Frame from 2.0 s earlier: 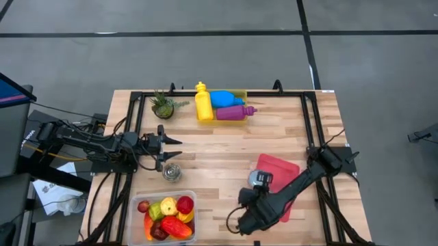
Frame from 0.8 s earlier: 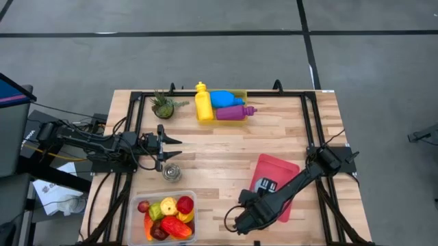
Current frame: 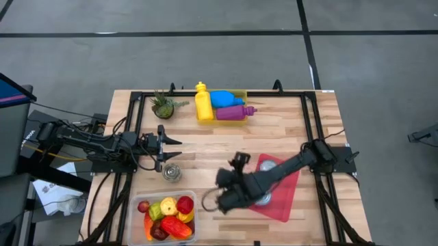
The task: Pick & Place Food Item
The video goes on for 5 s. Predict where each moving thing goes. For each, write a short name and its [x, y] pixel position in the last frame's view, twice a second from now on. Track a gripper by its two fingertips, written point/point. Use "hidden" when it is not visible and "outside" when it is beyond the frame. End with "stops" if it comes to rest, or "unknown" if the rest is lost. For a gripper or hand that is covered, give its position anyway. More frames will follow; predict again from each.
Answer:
robot's left gripper: [183, 144]/[182, 152] [183, 147]/[182, 155] [183, 149]/[181, 158] [182, 154]/[180, 163] stops
robot's right gripper: [226, 171]/[229, 161] [220, 153]/[224, 144] [197, 143]/[200, 135] [162, 133]/[162, 124] [201, 106]/[202, 101] [242, 108]/[247, 101] [252, 111]/[258, 106] [255, 110]/[260, 107] [251, 112]/[256, 110] [252, 111]/[253, 111] [252, 113]/[252, 113]

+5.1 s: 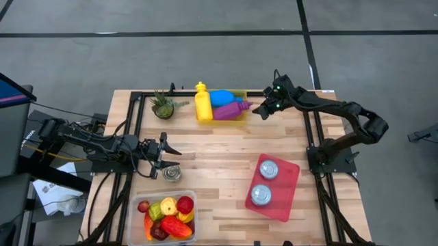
purple bottle: [231, 111] [231, 111] [230, 110] [229, 110] [229, 110] [229, 110] [228, 111] [227, 111] [228, 108] [221, 114] [219, 115]
yellow bottle: [203, 103] [203, 103] [203, 103] [203, 103] [203, 103] [203, 103] [203, 103] [201, 103] [191, 102] stops
robot's right gripper: [252, 112]/[252, 112] [252, 108]/[255, 106] [248, 106]/[252, 105] [247, 104]/[249, 103] [248, 101]/[252, 100] [248, 101]/[252, 99] [241, 102]/[244, 101] [240, 105]/[243, 104] [239, 107]/[241, 106] [239, 106]/[239, 105] [238, 115]/[238, 113]

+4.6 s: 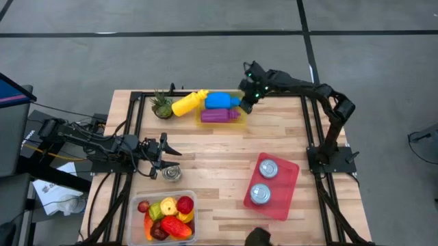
purple bottle: [219, 115] [219, 115] [219, 115] [219, 115] [221, 113] [224, 108] [230, 109] [236, 107] [249, 104] [258, 104] [253, 109]
blue bottle: [222, 101] [222, 101] [222, 101] [222, 101] [222, 100] [222, 100] [222, 102] [223, 102] [227, 105] [231, 107] [230, 108]
yellow tray: [221, 109] [221, 109] [221, 109] [221, 109] [221, 109] [222, 109] [222, 109] [224, 110] [229, 112] [233, 113] [233, 114]
robot's right gripper: [239, 106]/[239, 105] [239, 114]/[240, 109] [237, 117]/[236, 106] [233, 120]/[232, 109] [235, 118]/[234, 111] [238, 110]/[238, 102] [252, 108]/[249, 100] [255, 99]/[251, 92] [264, 100]/[257, 96] [264, 101]/[256, 98] [257, 110]/[247, 106]

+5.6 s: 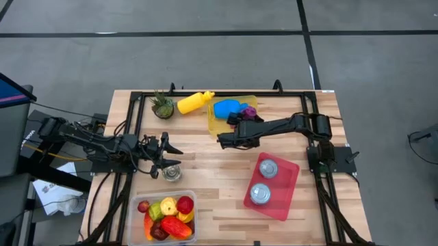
purple bottle: [246, 115] [243, 115] [248, 118] [250, 118] [252, 119] [253, 121] [249, 119] [240, 120] [226, 126] [233, 128] [232, 127]
robot's right gripper: [254, 114]/[245, 111] [250, 113]/[241, 110] [255, 116]/[246, 114] [258, 120]/[249, 117] [259, 122]/[249, 117] [261, 122]/[250, 118] [256, 118]/[245, 113] [250, 113]/[240, 106] [245, 111]/[240, 102] [223, 135]/[222, 123] [220, 129]/[220, 118]

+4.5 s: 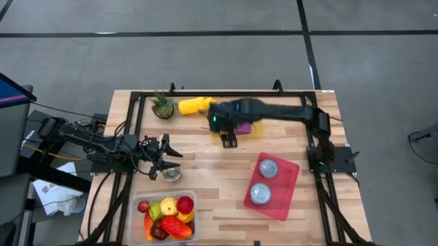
purple bottle: [233, 128] [232, 127] [231, 127] [232, 127] [234, 128] [231, 128] [219, 124] [214, 121] [220, 128] [221, 131] [222, 131]
blue bottle: [236, 114] [237, 114] [237, 114] [237, 114] hidden hidden hidden [230, 117] [226, 120] stops
yellow tray: [236, 120] [236, 120] [236, 120] [236, 120] [237, 120] [237, 120] [236, 121] [234, 122] [230, 126] stops
robot's right gripper: [223, 135]/[222, 123] [220, 129]/[220, 118] [220, 130]/[220, 120] [220, 132]/[219, 122] [219, 135]/[217, 125] [212, 131]/[212, 123] [198, 126]/[199, 117] [191, 115]/[194, 107] [213, 122]/[215, 114] [211, 127]/[214, 119] [210, 128]/[214, 119]

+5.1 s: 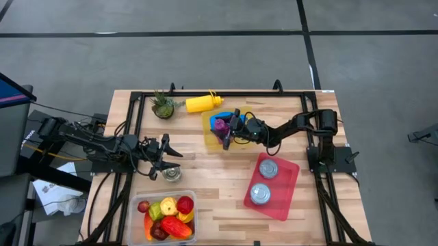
robot's right gripper: [210, 129]/[215, 118] [211, 129]/[217, 118] [213, 128]/[219, 117] [227, 119]/[235, 108] [250, 115]/[255, 103] [245, 121]/[246, 110] [240, 125]/[239, 114] [240, 127]/[238, 116] [240, 119]/[240, 115] [241, 113]/[241, 113] [247, 123]/[247, 117]

